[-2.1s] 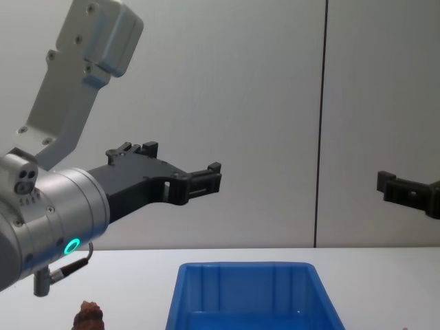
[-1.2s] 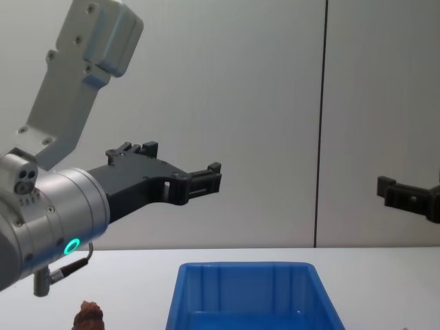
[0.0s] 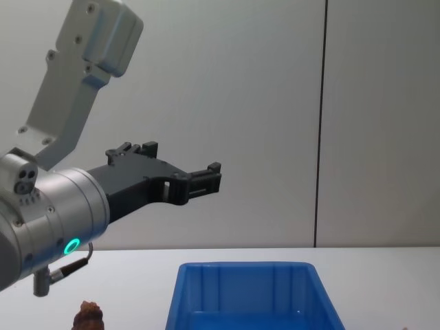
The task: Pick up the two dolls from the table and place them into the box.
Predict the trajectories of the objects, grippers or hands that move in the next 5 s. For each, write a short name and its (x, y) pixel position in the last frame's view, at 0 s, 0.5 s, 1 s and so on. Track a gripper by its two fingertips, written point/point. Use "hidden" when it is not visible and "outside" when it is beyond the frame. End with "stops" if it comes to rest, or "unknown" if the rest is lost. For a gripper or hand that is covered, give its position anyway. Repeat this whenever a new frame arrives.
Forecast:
blue rubber duck: hidden hidden hidden hidden hidden hidden (363, 224) (313, 228) hidden (256, 329) (256, 329)
right gripper: outside outside outside outside outside outside (347, 234)/(379, 222) (278, 250)/(310, 231) (248, 266)/(286, 237) (278, 263)/(321, 233) (324, 277)/(367, 248)

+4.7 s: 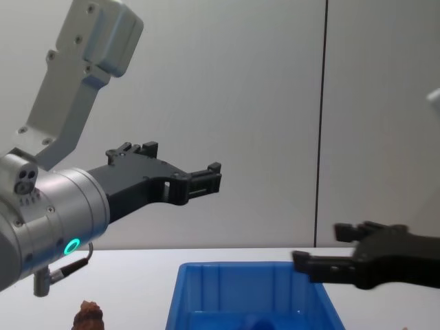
blue rubber duck: (256, 329) (256, 329) (257, 329) (257, 329) (258, 329) (258, 329) (258, 329) (258, 329) (258, 329) (245, 320) (235, 312)
pink toy pig: (422, 329) (422, 329) (422, 329) (422, 329) (422, 329) (414, 329) (404, 329) (391, 290) (341, 232) hidden hidden
right gripper: (298, 261)/(341, 232) (342, 288)/(384, 259) (377, 309)/(419, 280) outside outside outside outside (377, 282)/(408, 268) (335, 252)/(368, 236) (280, 238)/(316, 216) (269, 242)/(308, 214)

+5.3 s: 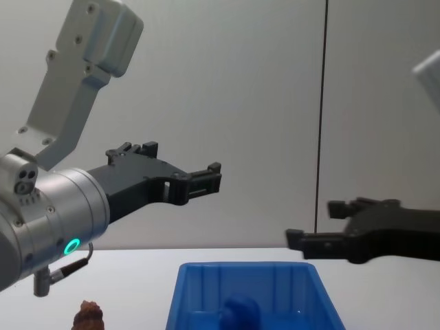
brown toy lion: (85, 329) (85, 329) (85, 329) (85, 329) (85, 329) (86, 329) (90, 329) (101, 320) (136, 268) (171, 216) (229, 263)
left gripper: (152, 148)/(216, 170) (144, 153)/(209, 175) (127, 167)/(192, 189) (74, 223)/(145, 241) (50, 286)/(124, 299) (56, 323)/(122, 329) (66, 327)/(111, 329) (81, 321)/(109, 322) (114, 276)/(140, 281) (147, 230)/(171, 241) (205, 229)/(234, 243)
right gripper: (292, 239)/(334, 210) (334, 242)/(375, 212) (369, 245)/(408, 215) (374, 245)/(414, 215) stops

